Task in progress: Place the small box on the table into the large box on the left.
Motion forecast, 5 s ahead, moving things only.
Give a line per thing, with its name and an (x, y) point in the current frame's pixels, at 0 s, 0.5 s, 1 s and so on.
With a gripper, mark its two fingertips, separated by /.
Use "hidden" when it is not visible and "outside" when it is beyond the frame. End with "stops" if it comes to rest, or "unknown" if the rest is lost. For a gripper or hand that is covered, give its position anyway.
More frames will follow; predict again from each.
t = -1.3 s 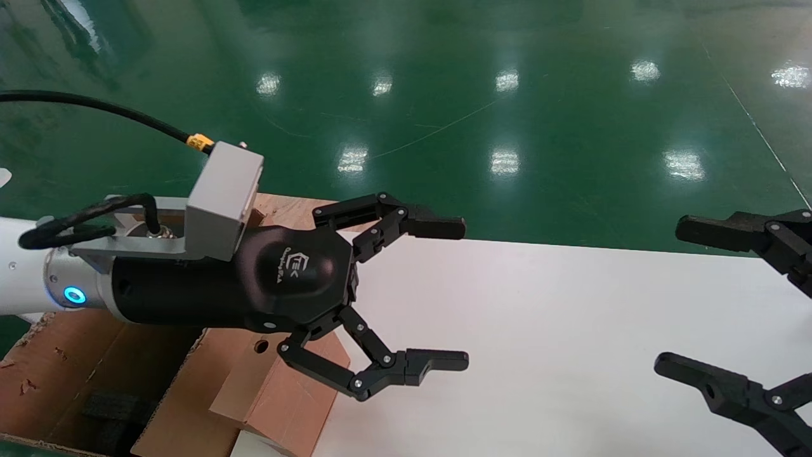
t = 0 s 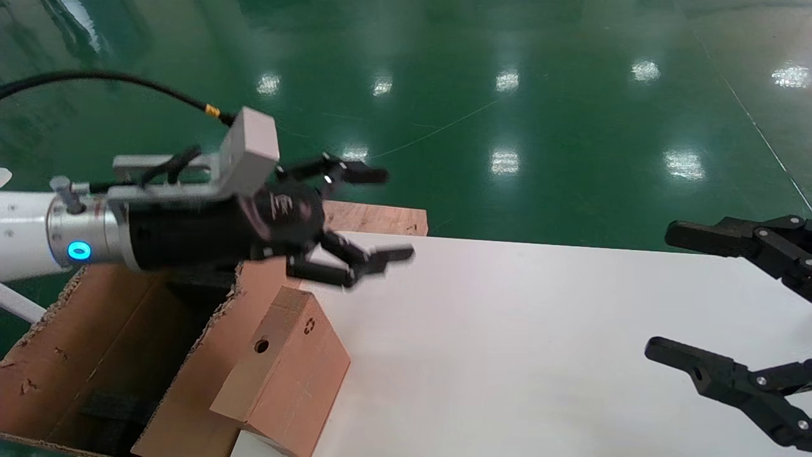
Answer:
robot's left gripper: (424, 237)/(407, 167) (360, 199)/(334, 152) (360, 216)/(335, 174) (355, 213)/(329, 173) (333, 247)/(306, 209) (322, 292)/(299, 251) (313, 318)/(294, 274) (314, 333)/(296, 288) (309, 344)/(293, 298) stops
robot's right gripper: outside outside (811, 332)/outside (811, 322)/outside stops

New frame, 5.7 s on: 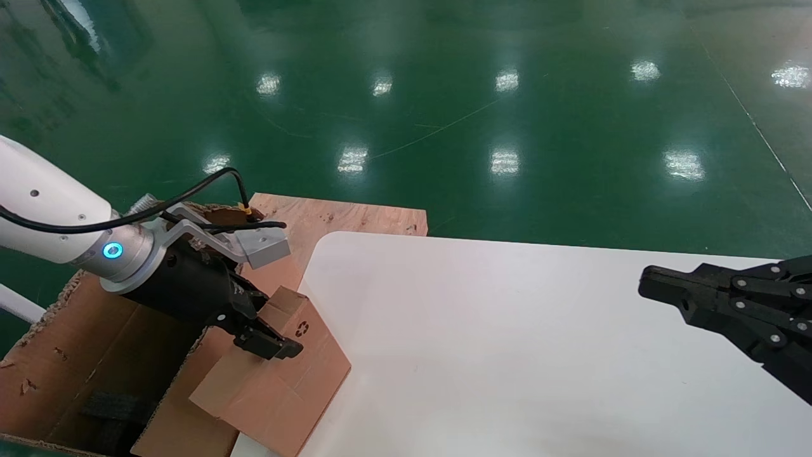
small brown cardboard box: (272, 371) (272, 341) (307, 112) (174, 57) (140, 150) (106, 243) (99, 276) (95, 288) (91, 291) (88, 291) (78, 311)
robot's left gripper: (312, 342)/(298, 306) (328, 290)/(320, 272) (313, 69)/(302, 58) outside (127, 117)/(115, 108) (137, 207)/(124, 200) (138, 229)/(125, 223) (133, 239)/(120, 234) (130, 227)/(117, 223) (121, 239)/(108, 235) (113, 257)/(100, 253)

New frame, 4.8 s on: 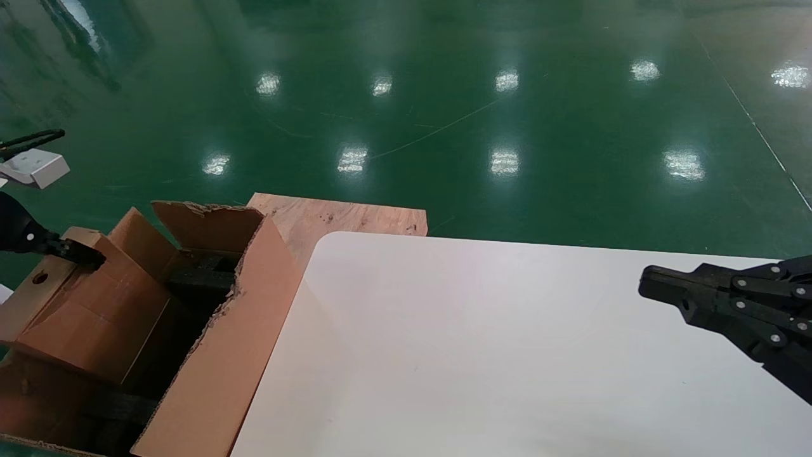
small brown cardboard box: (80, 308) (76, 315) (88, 302) (93, 304) (94, 312) (92, 325) (106, 337) (130, 348) (155, 356) (171, 359) (170, 359)
robot's left gripper: (116, 252)/(103, 247) (113, 258)/(100, 253) (124, 250)/(111, 246) (127, 248)/(115, 244) (133, 257)/(121, 253) (131, 272)/(119, 267) (132, 281)/(122, 277) (134, 283)/(121, 277) (138, 284)/(112, 273) (192, 246)/(158, 230) (294, 172)/(266, 152)
robot's right gripper: (811, 322)/outside (811, 322)/outside (811, 322)/outside (811, 322)/outside (811, 322)/outside (811, 322)/outside (811, 322)/outside (811, 322)/outside (811, 322)/outside (811, 337)/outside outside

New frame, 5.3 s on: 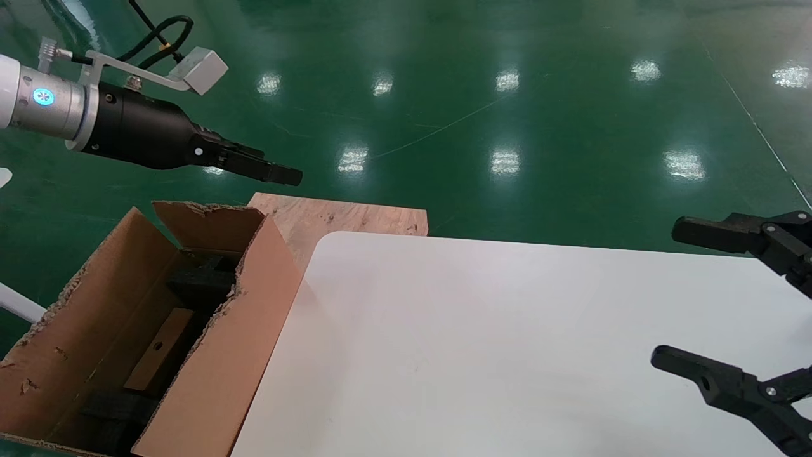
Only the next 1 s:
robot's left gripper: (319, 167)/(293, 144) (372, 185)/(351, 153) (422, 214)/(406, 167)

